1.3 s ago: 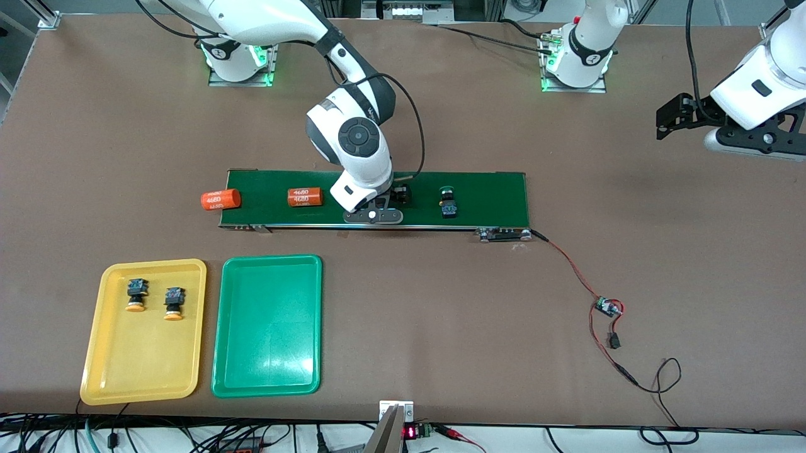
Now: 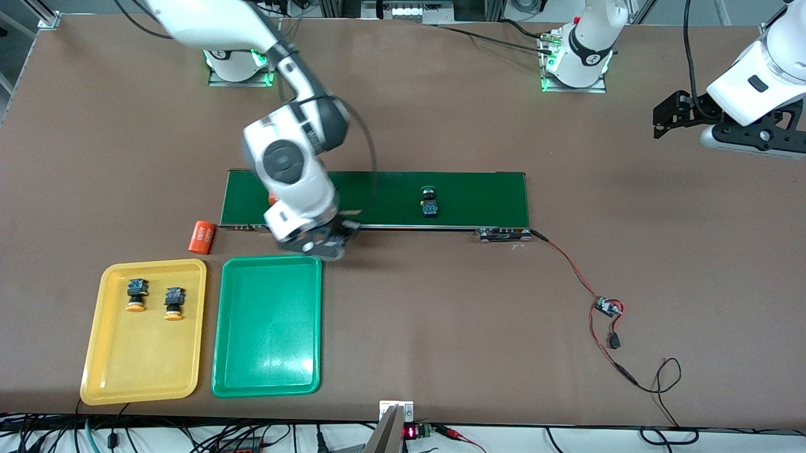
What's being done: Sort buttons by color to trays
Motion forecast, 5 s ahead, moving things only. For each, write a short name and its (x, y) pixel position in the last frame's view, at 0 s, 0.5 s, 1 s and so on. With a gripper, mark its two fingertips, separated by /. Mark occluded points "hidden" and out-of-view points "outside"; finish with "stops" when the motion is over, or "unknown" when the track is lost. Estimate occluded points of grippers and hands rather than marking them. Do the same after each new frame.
green push button with black body: (341, 230) (287, 264) (261, 288) (263, 295) stops
green push button with black body: (429, 203) (422, 203) (414, 203) (408, 203) (400, 203) (393, 203) (388, 202) (384, 202) (380, 201) (355, 224) (308, 262)
orange cylinder: (286, 196) (279, 196) (272, 196) (265, 196) (258, 196) (250, 196) (244, 197) (237, 197) (230, 198) (221, 203) (212, 205)
robot's right gripper: (328, 237)/(344, 239) (255, 276)/(270, 277) (256, 290)/(271, 291) (253, 299)/(277, 300) (263, 263)/(301, 262) (337, 211)/(373, 210) (359, 194)/(395, 194) (365, 196)/(398, 195) (368, 198)/(387, 198) (356, 225)/(368, 226) (303, 266)/(316, 267)

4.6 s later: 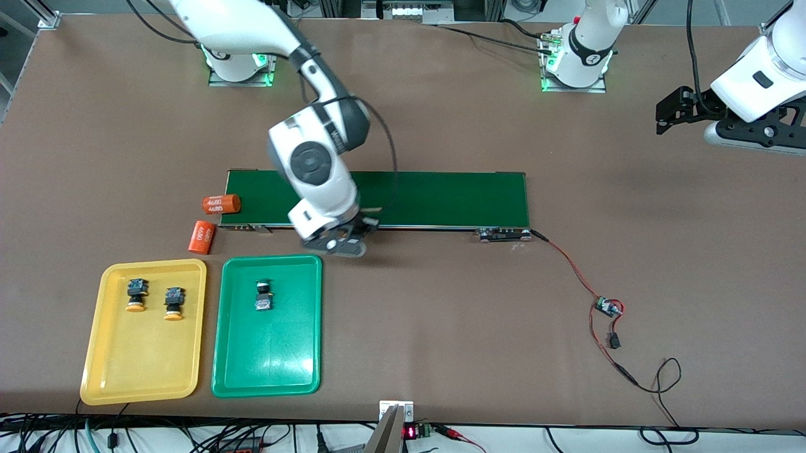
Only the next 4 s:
green push button with black body: (351, 228) (302, 267) (295, 290) (301, 301) stops
orange cylinder: (220, 204) (210, 205) (205, 210) stops
robot's right gripper: (349, 232)/(362, 234) (300, 269)/(312, 270) (293, 293)/(304, 294) (285, 301)/(311, 301) (212, 277)/(253, 280) (90, 225)/(137, 230) (18, 183)/(69, 187) (33, 170)/(85, 172) (31, 150)/(82, 151)

